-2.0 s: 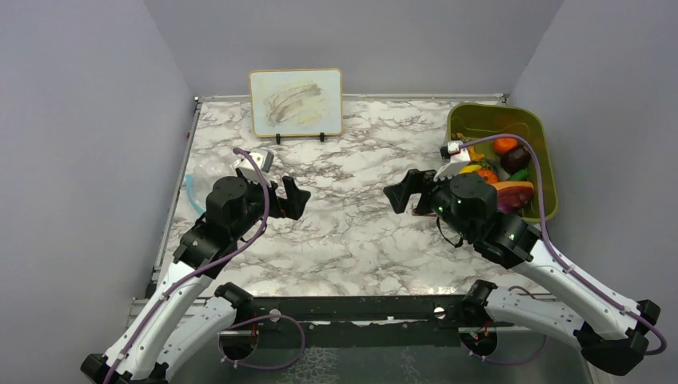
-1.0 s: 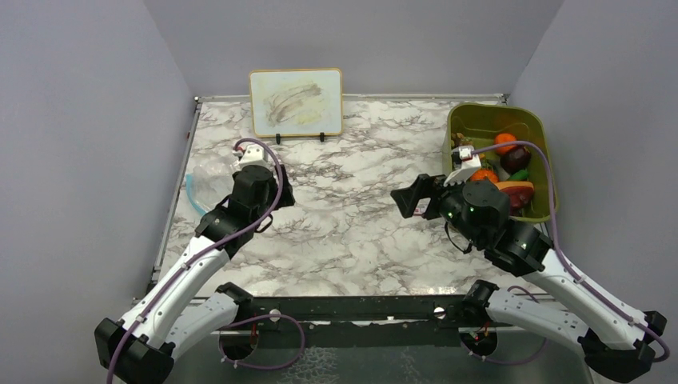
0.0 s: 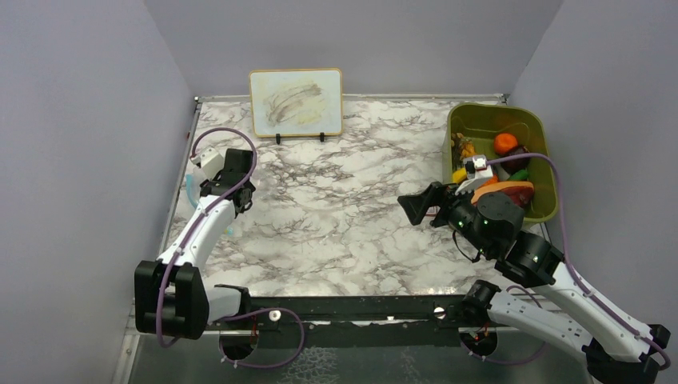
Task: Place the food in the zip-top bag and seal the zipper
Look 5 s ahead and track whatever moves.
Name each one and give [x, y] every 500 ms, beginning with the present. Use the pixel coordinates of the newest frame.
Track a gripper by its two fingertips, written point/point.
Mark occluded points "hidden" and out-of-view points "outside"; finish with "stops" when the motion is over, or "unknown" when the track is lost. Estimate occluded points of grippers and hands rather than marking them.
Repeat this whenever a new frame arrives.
clear zip-top bag with blue zipper: [222, 193] [226, 194] [229, 195] [253, 196] [293, 193] [327, 193] [330, 195] [332, 196] stops
robot's left gripper: [226, 200]/[238, 189] [232, 207]/[239, 200] [241, 208]/[241, 207] [261, 202]/[262, 201] [303, 199]/[303, 199] [334, 199]/[334, 199] [310, 186]/[329, 183] [254, 179]/[288, 180] [231, 185]/[267, 183] [225, 185]/[261, 183] [242, 186]/[273, 185]
robot's right gripper: [400, 196]/[427, 192] [400, 196]/[427, 192] [400, 197]/[428, 193] [393, 203]/[419, 198] [379, 211]/[399, 206] [376, 213]/[394, 209] [366, 211]/[380, 208] [341, 204]/[354, 202] [307, 198]/[320, 192] [317, 200]/[319, 199] [326, 199]/[327, 198]

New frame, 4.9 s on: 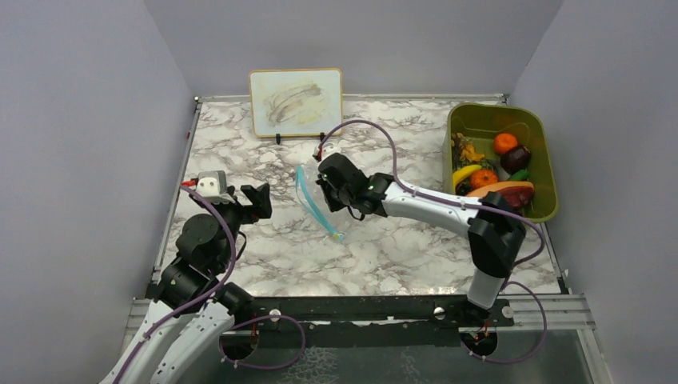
clear zip-top bag with blue zipper: [336, 199] [335, 200] [336, 196] [333, 196] [320, 193] [315, 191] [323, 194] [327, 198] [325, 201] [317, 198] [319, 200]
robot's left gripper: [235, 185]/[267, 183] [276, 198]/[290, 198] [305, 197]/[319, 198] [310, 196]/[310, 196] [303, 192]/[304, 192] [305, 189]/[305, 189] [295, 189]/[295, 189] [301, 192]/[313, 194] [306, 191]/[312, 192] [301, 184]/[301, 184] [303, 186]/[304, 186]
robot's right gripper: [326, 200]/[327, 200] [336, 202]/[336, 202] [342, 196]/[343, 195] [342, 201]/[342, 200] [337, 196]/[351, 192] [318, 186]/[338, 184] [356, 192]/[359, 192] [346, 197]/[348, 197] [339, 198]/[340, 198] [331, 191]/[348, 187] [355, 162]/[385, 156]

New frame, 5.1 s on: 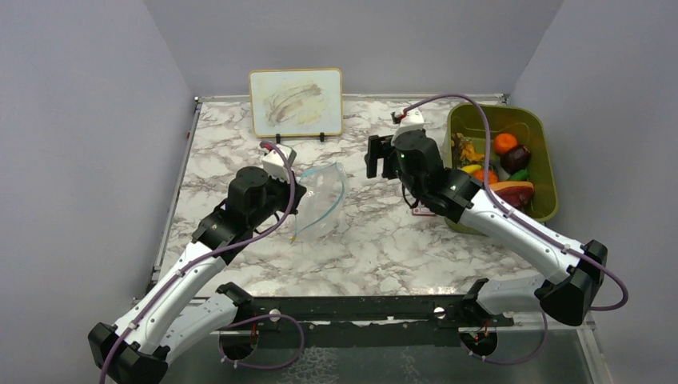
clear zip-top bag with blue zipper: [320, 200] [315, 202] [311, 200] [312, 200] [310, 198] [309, 197] [309, 196] [309, 195] [310, 191] [316, 174] [323, 181]
dark purple fruit: [515, 159] [515, 159] hidden hidden hidden hidden hidden hidden hidden [467, 129] [438, 149]
robot's left gripper: [305, 187]/[305, 188] [300, 190]/[300, 190] [294, 188]/[295, 188] [296, 189]/[296, 189] [292, 187]/[292, 187] [287, 185]/[288, 185] [289, 185]/[289, 185] [289, 185]/[289, 185] [293, 178]/[294, 178] [297, 160]/[297, 160] [313, 170]/[313, 170]
robot's right gripper: [368, 155]/[397, 151] [430, 138]/[453, 139] [482, 140]/[507, 148] [499, 139]/[525, 148] [493, 150]/[520, 160] [500, 151]/[526, 163] [501, 158]/[521, 166] [495, 152]/[516, 161] [488, 141]/[511, 150] [457, 127]/[481, 132] [426, 158]/[446, 160]

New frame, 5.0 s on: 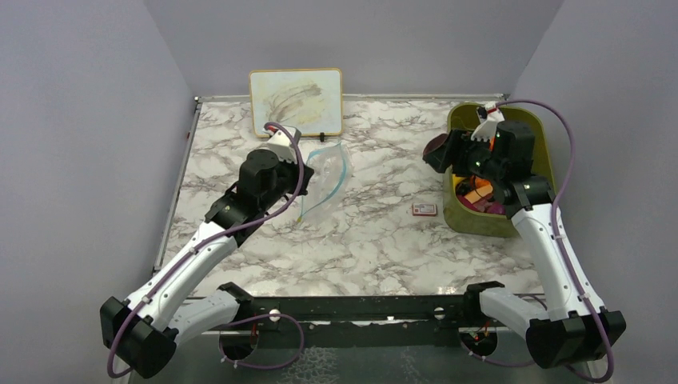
clear zip-top bag with blue zipper: [323, 181] [331, 195] [325, 191] [318, 193] [318, 191] [318, 191] [317, 192] [317, 193] [317, 194] [318, 191] [324, 183]
dark purple fruit: [438, 150] [409, 162] [376, 167] [339, 165] [326, 171] [320, 177] [314, 185] [309, 194] [303, 202] hidden [321, 187]
robot's left gripper: [312, 169]/[312, 169] [319, 184]/[320, 184] [305, 173]/[305, 173] [300, 178]/[300, 179] [302, 177]/[302, 177] [306, 177]/[306, 177] [307, 178]/[308, 178] [309, 178]/[309, 178] [309, 179]/[309, 179] [309, 179]/[309, 179] [308, 168]/[308, 168]
robot's right gripper: [427, 156]/[447, 158] [400, 169]/[417, 169] [357, 177]/[372, 175] [326, 173]/[339, 173] [308, 181]/[323, 182] [313, 186]/[331, 188] [315, 191]/[334, 193] [315, 195]/[337, 194] [325, 191]/[344, 189] [335, 197]/[351, 197] [346, 175]/[348, 175]

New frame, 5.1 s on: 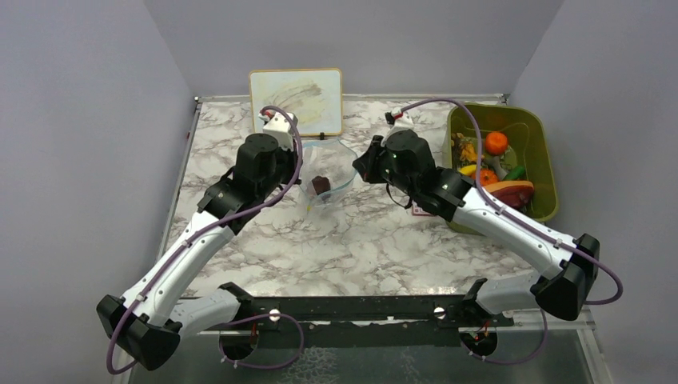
clear zip-top bag with blue zipper: [325, 180] [324, 192] [323, 198] stops
dark purple fruit: [321, 187] [310, 203] stops
robot's left gripper: [301, 159]/[301, 159] [305, 172]/[305, 172] [312, 184]/[312, 184] stops
robot's right gripper: [355, 163]/[356, 163] [355, 180]/[357, 180] [348, 183]/[362, 182] [378, 147]/[403, 145] [456, 125]/[481, 131] [478, 140]/[498, 147] [480, 139]/[507, 148] [486, 135]/[514, 146] [480, 138]/[506, 147] [482, 140]/[502, 147] [481, 143]/[500, 150]

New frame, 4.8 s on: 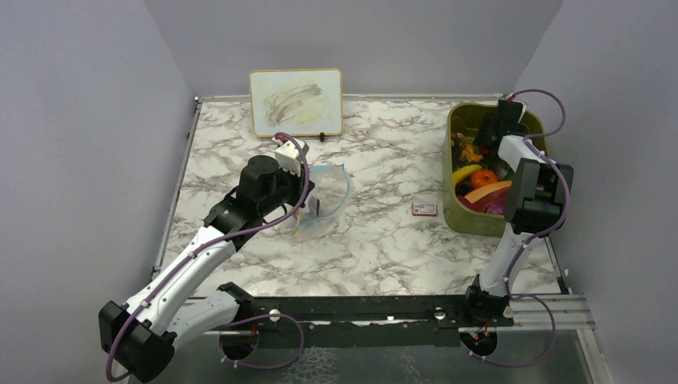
dark purple fruit: [308, 207] [308, 207] [308, 207] [308, 207] [308, 207] [308, 207] [306, 207] [290, 209] stops
round orange fruit: hidden [490, 140] [483, 134] [450, 144] [389, 171] [352, 181] [333, 189] [333, 191] [329, 194] [324, 201] [306, 209]
robot's right gripper: [482, 143]/[501, 150] [484, 135]/[504, 143] [476, 133]/[497, 141] [441, 145]/[459, 149] [384, 173]/[399, 171] [348, 185]/[360, 180] [330, 191]/[342, 189] [328, 193]/[343, 192] stops

